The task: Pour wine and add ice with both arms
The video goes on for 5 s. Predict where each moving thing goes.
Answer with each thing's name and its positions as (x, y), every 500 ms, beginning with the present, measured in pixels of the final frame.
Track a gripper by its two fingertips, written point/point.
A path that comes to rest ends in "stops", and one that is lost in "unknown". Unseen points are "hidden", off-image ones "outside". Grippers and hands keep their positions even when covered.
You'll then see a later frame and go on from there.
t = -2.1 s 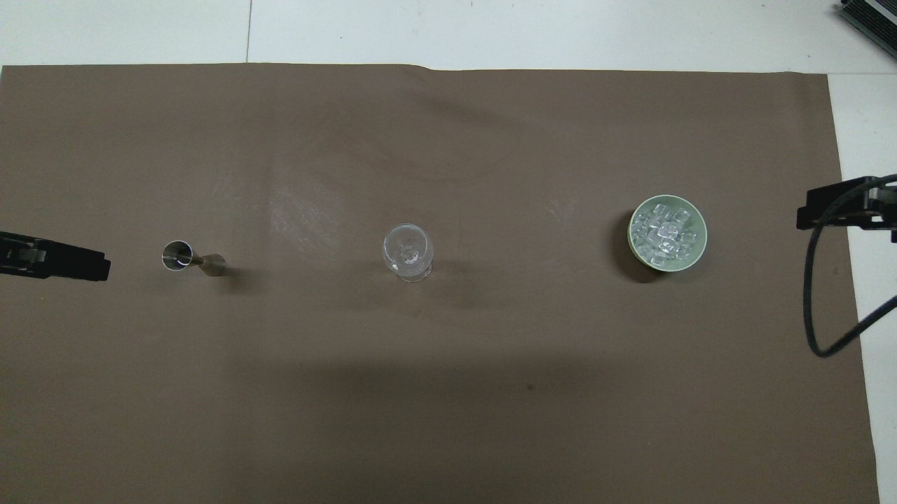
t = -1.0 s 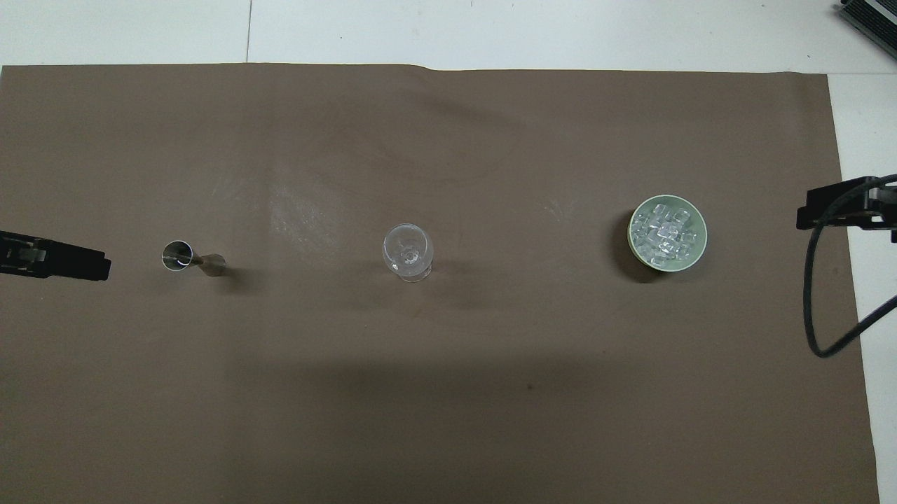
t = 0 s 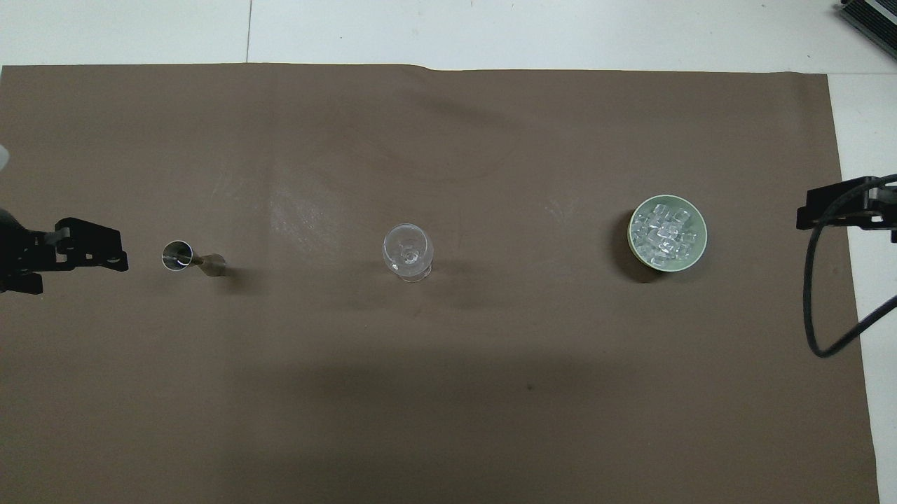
robot's left gripper: (120, 259)/(44, 279) (124, 253)/(56, 292) (104, 230)/(60, 288) (106, 224)/(67, 286) (100, 210)/(71, 273) (108, 207)/(87, 269) (120, 207)/(105, 265) (118, 209)/(111, 264) (127, 216)/(123, 267) (144, 225)/(139, 274) (146, 226)/(141, 276)

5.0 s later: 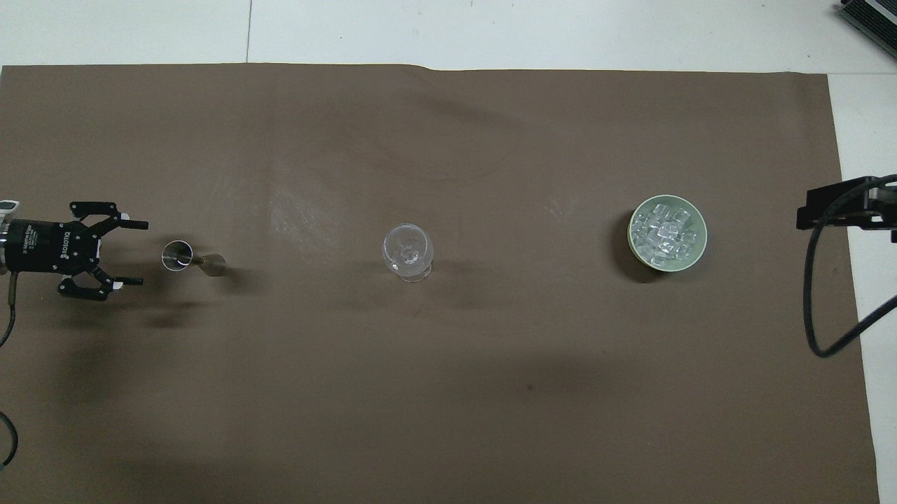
robot's left gripper: (146, 226)/(141, 276) (145, 225)/(141, 275) (152, 231)/(146, 280) (174, 235)/(172, 282) (189, 236)/(187, 284) (190, 236)/(189, 284) (198, 237)/(197, 284) (199, 240)/(199, 279) (202, 247)/(202, 273) (203, 249)/(202, 269) (203, 253)/(203, 264)

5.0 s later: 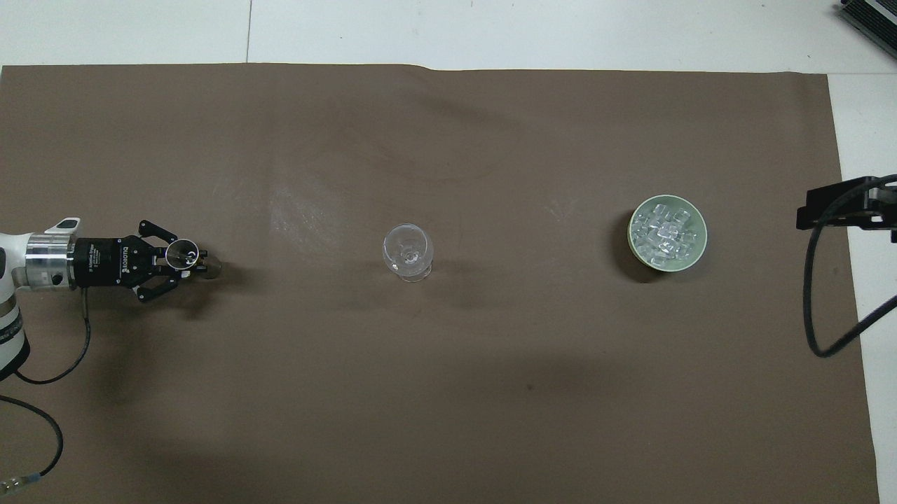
steel jigger: (193, 259) (193, 259) (192, 259) (186, 255) (184, 243) (201, 227) (224, 225) (255, 229) (289, 226) (314, 231) (334, 231)
robot's left gripper: (203, 253)/(203, 264) (203, 253)/(203, 264) (203, 251)/(203, 263) (199, 252)/(199, 263) (195, 236)/(195, 248) (216, 221)/(216, 234) (234, 219)/(233, 233) (263, 224)/(264, 238) (288, 223)/(289, 236) (313, 227)/(315, 241) (334, 228)/(336, 242)

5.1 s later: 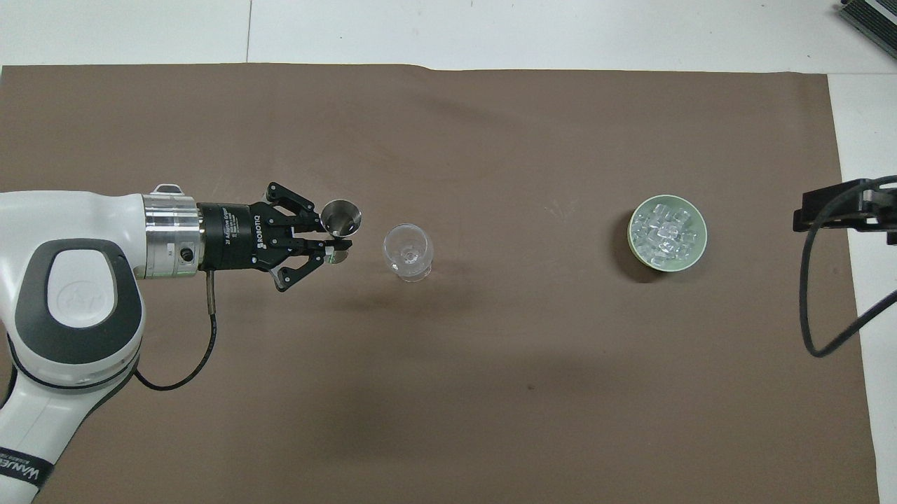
steel jigger: (338, 231) (352, 235) (356, 242) (359, 244) (364, 247) (372, 246) stops
robot's left gripper: (336, 226)/(338, 240) (345, 231)/(348, 245) (347, 239)/(349, 253) (346, 240)/(348, 254) (349, 244)/(351, 257) (352, 242)/(354, 256) (350, 236)/(352, 250) stops
robot's right gripper: (888, 234)/(800, 222) (886, 239)/(798, 227) (885, 240)/(797, 228) (884, 240)/(797, 228) (884, 240)/(796, 228) (882, 241)/(794, 229) (876, 241)/(790, 230) (876, 241)/(790, 230) (869, 242)/(785, 230) stops

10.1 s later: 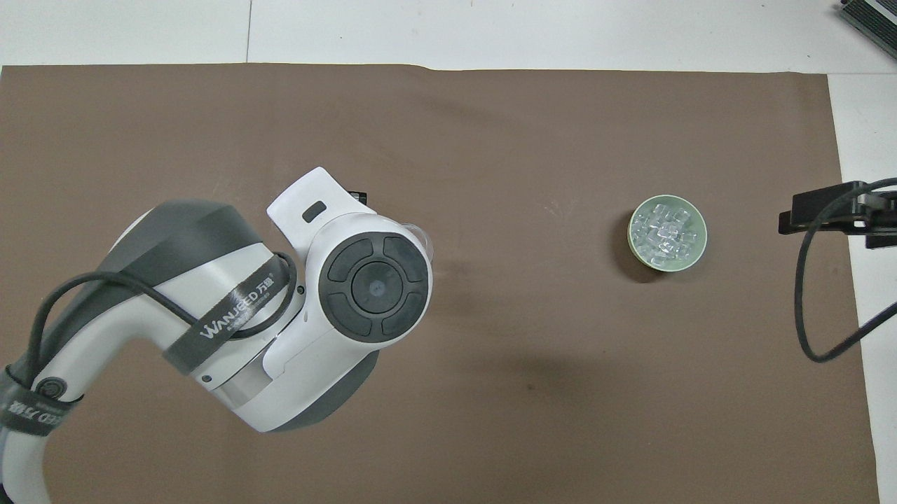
steel jigger: hidden hidden hidden (384, 244) (348, 230) (297, 217) (232, 212) (177, 218) (148, 228) (157, 232) (164, 234)
robot's left gripper: (337, 235)/(336, 249) (339, 236)/(339, 250) (351, 233)/(350, 247) (350, 234)/(348, 248) (324, 224)/(322, 238) (281, 214)/(278, 228) (229, 204)/(226, 219) (177, 213)/(173, 228) (160, 223)/(158, 237) (167, 223)/(165, 237) (181, 234)/(179, 247)
robot's right gripper: (867, 238)/(785, 224) (869, 238)/(788, 224) (871, 238)/(789, 224) (873, 238)/(790, 224) (870, 239)/(789, 224) (839, 221)/(763, 207) (784, 206)/(717, 196) (745, 203)/(684, 198) (714, 218)/(660, 214) (700, 230)/(649, 228) (688, 232)/(640, 230)

